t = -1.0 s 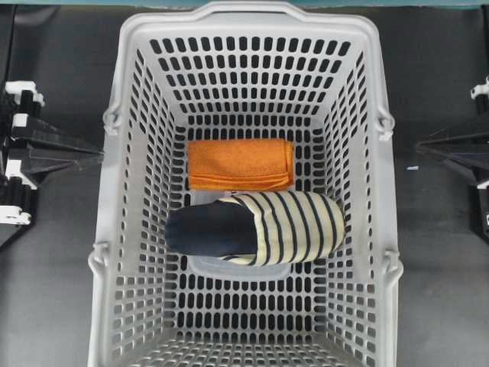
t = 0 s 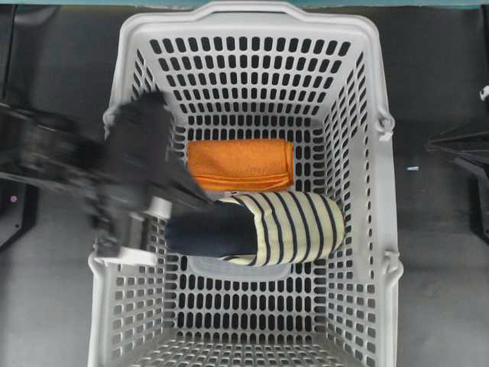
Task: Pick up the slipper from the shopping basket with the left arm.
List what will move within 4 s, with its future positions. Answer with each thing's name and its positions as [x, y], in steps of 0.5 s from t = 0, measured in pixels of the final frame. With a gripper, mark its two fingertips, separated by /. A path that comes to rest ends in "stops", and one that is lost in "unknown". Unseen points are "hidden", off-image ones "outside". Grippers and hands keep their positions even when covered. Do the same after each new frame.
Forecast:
striped slipper with navy insole: [254, 229] [254, 229] [254, 229] [254, 229] [254, 229] [249, 235] [251, 222] [236, 212] [216, 202]
robot's left gripper: [215, 200]/[214, 207] [274, 220]/[274, 231] [294, 205]/[296, 271] [281, 206]/[281, 265] [273, 213]/[272, 265] [276, 232]/[276, 240] [282, 212]/[282, 222] [290, 196]/[289, 207] [251, 186]/[250, 197]
robot's right gripper: [449, 155]/[448, 144] [457, 156]/[455, 145] [459, 157]/[458, 146] stops

